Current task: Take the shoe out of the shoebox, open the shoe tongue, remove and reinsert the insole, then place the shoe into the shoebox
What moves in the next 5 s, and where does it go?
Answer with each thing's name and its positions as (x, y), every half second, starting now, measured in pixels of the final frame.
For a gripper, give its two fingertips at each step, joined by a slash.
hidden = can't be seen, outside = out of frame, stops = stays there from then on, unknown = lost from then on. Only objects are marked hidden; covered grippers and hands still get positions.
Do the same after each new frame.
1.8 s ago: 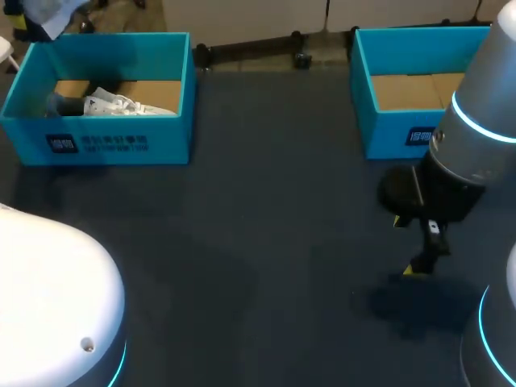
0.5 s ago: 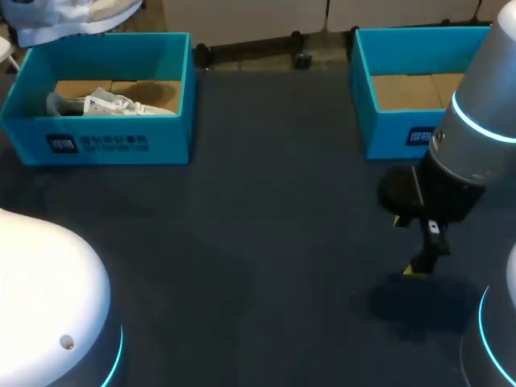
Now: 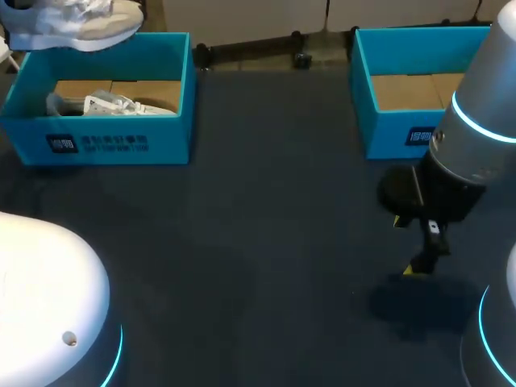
beige and white sneaker: (73, 19) (90, 35) (95, 40) (100, 44) (111, 57) (117, 62) (120, 72) (121, 79) stops
robot's left gripper: (5, 20)/outside (26, 38)/(18, 38) (36, 41)/(28, 41) (37, 43)/(29, 43) (51, 58)/(44, 58) (59, 62)/(51, 62) (62, 75)/(55, 75) (66, 80)/(59, 80) (68, 86)/(60, 85) (71, 82)/(53, 82) (78, 66)/(42, 67)

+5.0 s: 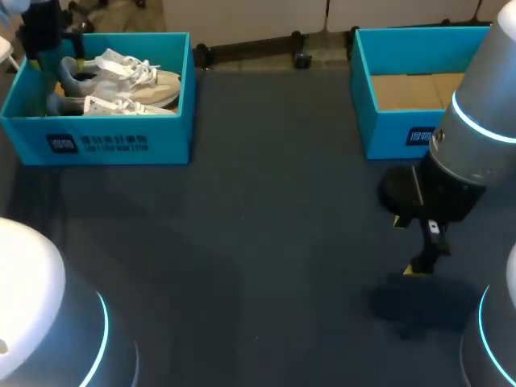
white sneaker with black N logo: (111, 113) (111, 113) (111, 113) (111, 113) (111, 113) (111, 113) (111, 113) (111, 113) (112, 113) (111, 110) (106, 99)
robot's left gripper: (78, 66)/(42, 67) (63, 63)/(24, 64) (55, 69)/(15, 69) (55, 89)/(14, 87) (67, 109)/(27, 107) (70, 112)/(31, 112) (73, 117)/(35, 117) (72, 122)/(42, 122) (67, 126)/(48, 125) (57, 124)/(49, 124) (47, 112)/(39, 112)

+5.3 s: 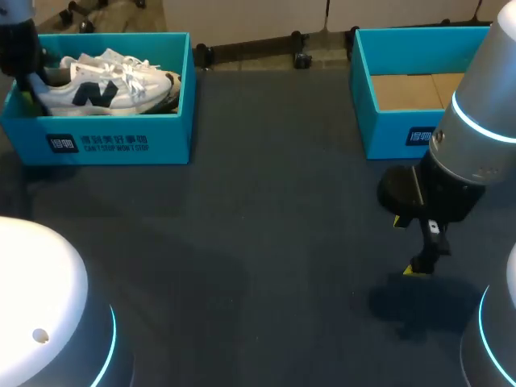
white sneaker with black N logo: (102, 90) (87, 59) (79, 37) (108, 85) (137, 134) (165, 182) (182, 198) (206, 222) (232, 246) (261, 266) (275, 264)
robot's left gripper: (42, 99)/(34, 100) (25, 71)/(16, 72) (8, 49)/outside (28, 86)/(17, 86) (58, 153)/(47, 154) (79, 190)/(67, 191) (102, 201)/(91, 200) (132, 220)/(122, 219) (153, 237)/(143, 236) (182, 254)/(173, 253) (199, 254)/(190, 254)

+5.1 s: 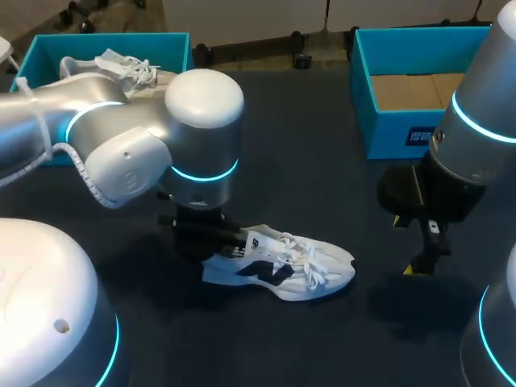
robot's left gripper: (201, 254)/(192, 253) (207, 255)/(198, 254) (227, 252)/(192, 250) (222, 235)/(176, 244) (207, 222)/(163, 244) (192, 206)/(154, 237) (180, 205)/(154, 241) (169, 216)/(150, 254) (161, 229)/(145, 264) (160, 238)/(140, 273) (159, 237)/(145, 271)

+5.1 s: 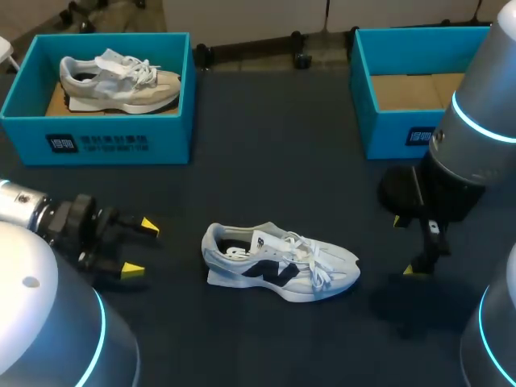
robot's left gripper: (157, 235)/(144, 269) (150, 244)/(141, 279) (163, 239)/(157, 275) (184, 235)/(180, 272) (201, 231)/(196, 265) (212, 231)/(204, 266) (222, 236)/(212, 270) (227, 239)/(217, 273) (236, 240)/(226, 275) (241, 241)/(232, 276) (241, 244)/(233, 276)

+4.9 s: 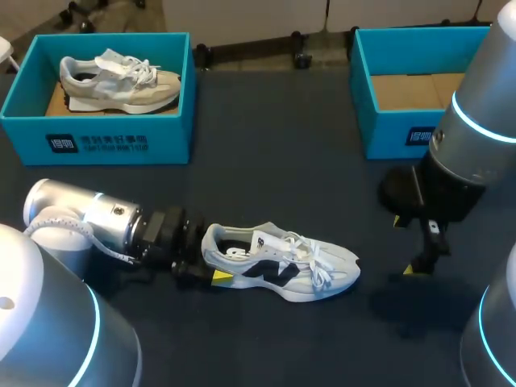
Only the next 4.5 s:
robot's right gripper: (410, 273)/(401, 230) (410, 273)/(401, 230) (388, 266)/(397, 227) (351, 255)/(377, 222) (342, 252)/(369, 220) (321, 259)/(361, 236) (292, 254)/(336, 237) (277, 248)/(325, 239) (249, 244)/(296, 236) (240, 247)/(286, 237)

